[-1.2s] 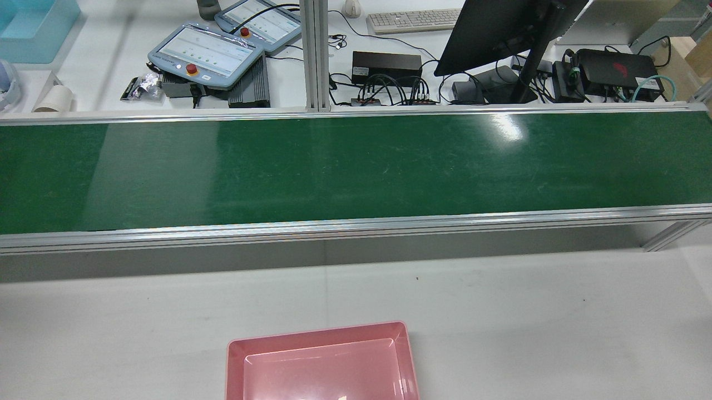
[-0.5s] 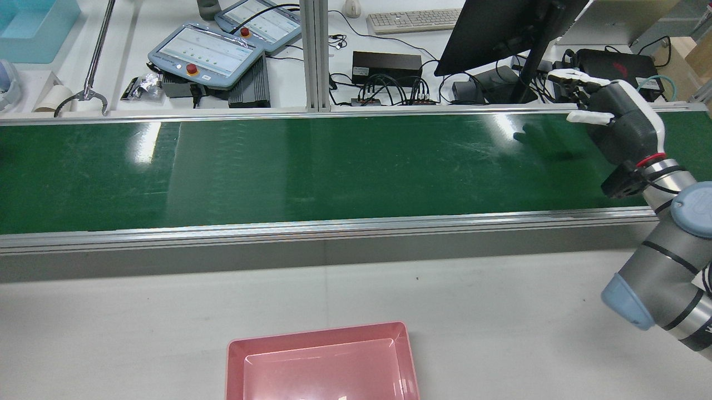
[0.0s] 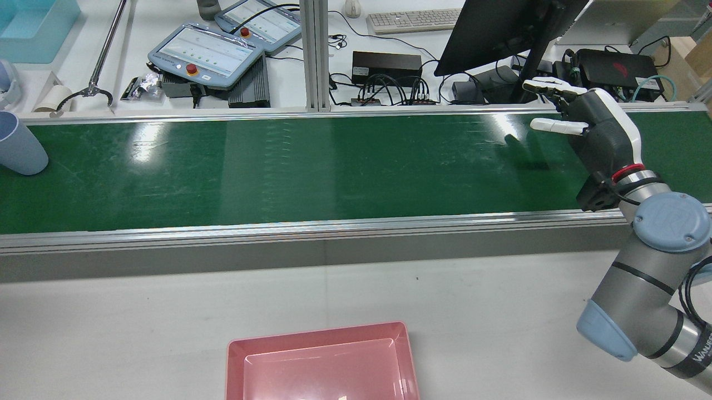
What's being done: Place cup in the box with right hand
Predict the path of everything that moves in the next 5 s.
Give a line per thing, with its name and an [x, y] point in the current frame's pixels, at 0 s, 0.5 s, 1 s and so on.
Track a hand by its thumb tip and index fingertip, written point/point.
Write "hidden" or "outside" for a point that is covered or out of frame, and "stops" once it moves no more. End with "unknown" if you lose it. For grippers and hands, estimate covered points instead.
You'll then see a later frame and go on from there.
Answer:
light blue plastic cup: [14, 142] [33, 141] [118, 139] [145, 138] [191, 137] [271, 134] [320, 132] [361, 131] [407, 130] [453, 129] [488, 125]
five-fingered robot hand: [532, 123]/[524, 84] [533, 129]/[523, 89] [535, 129]/[525, 82] [529, 123]/[526, 77] [525, 134]/[520, 87] [517, 141]/[512, 94] [516, 144]/[510, 97] [517, 146]/[510, 99] [513, 143]/[510, 99] [507, 138]/[510, 99] [503, 134]/[507, 97]

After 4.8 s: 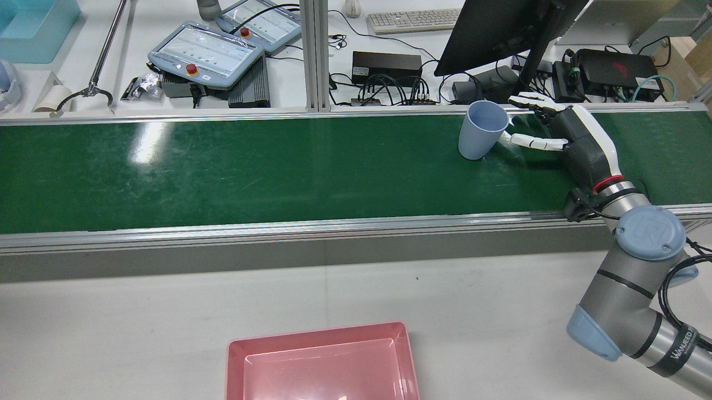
light blue plastic cup: [483, 129] [496, 117] [510, 105] [503, 108] [450, 161] [406, 243] [363, 325] [333, 357] [307, 379] [281, 398] [267, 395]
five-fingered robot hand: [504, 136]/[510, 99] [501, 131]/[503, 93] [499, 126]/[497, 87] [481, 135]/[475, 95] [429, 192]/[416, 147] [390, 277]/[370, 230] [351, 361]/[323, 313] [376, 338]/[342, 277] [414, 290]/[374, 216] [466, 239]/[421, 154] [628, 155]/[589, 92]

